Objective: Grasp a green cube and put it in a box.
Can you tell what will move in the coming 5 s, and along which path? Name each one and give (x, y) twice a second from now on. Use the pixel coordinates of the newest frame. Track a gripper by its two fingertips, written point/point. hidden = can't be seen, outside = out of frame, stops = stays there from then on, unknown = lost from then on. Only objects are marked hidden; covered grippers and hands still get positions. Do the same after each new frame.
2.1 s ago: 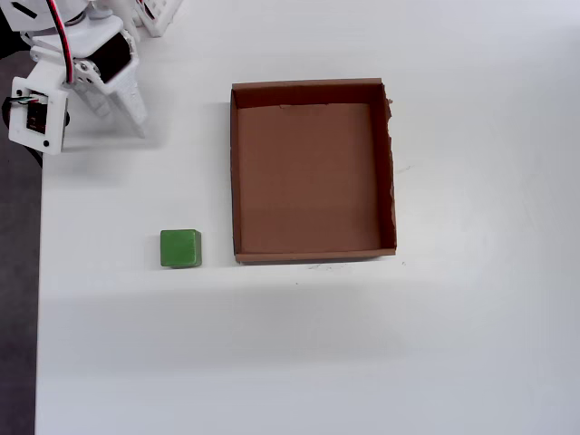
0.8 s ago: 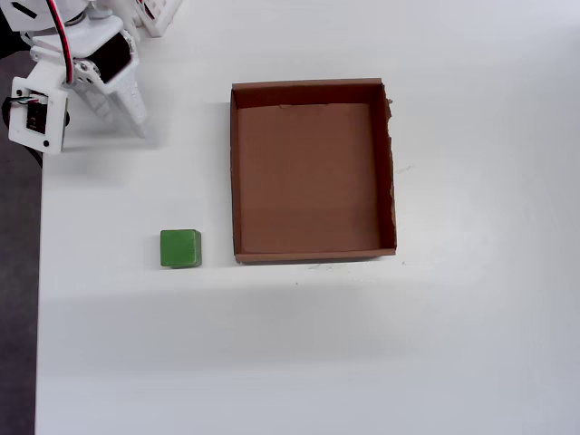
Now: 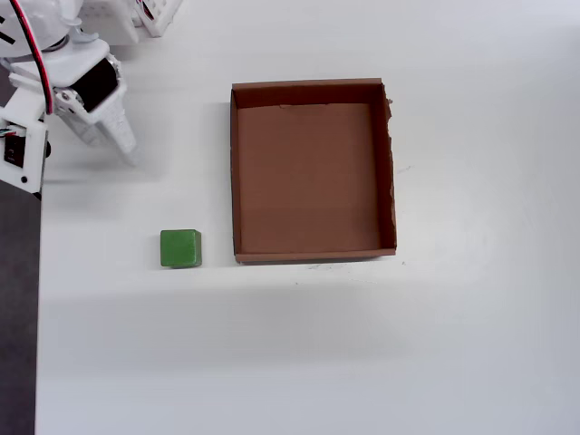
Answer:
green cube: (180, 248) (180, 248) (180, 248) (180, 248) (180, 248) (180, 248) (179, 251) (178, 249) (205, 219) (293, 162) hidden
gripper: (100, 152)/(107, 156) (117, 186)/(129, 190) (139, 233)/(152, 236) (157, 235)/(169, 237) (164, 238)/(176, 240) (166, 237)/(174, 238) (166, 236)/(167, 237) (166, 235)/(166, 235) (194, 210)/(194, 210) (260, 160)/(260, 160) (272, 172)/(272, 172)

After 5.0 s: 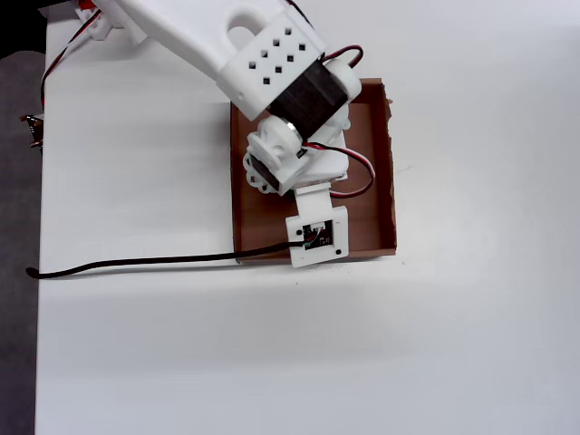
gripper: (272, 172)/(272, 172) (271, 187)/(288, 186) (118, 161)/(135, 171) (116, 121)/(129, 129) (114, 107)/(127, 116) stops

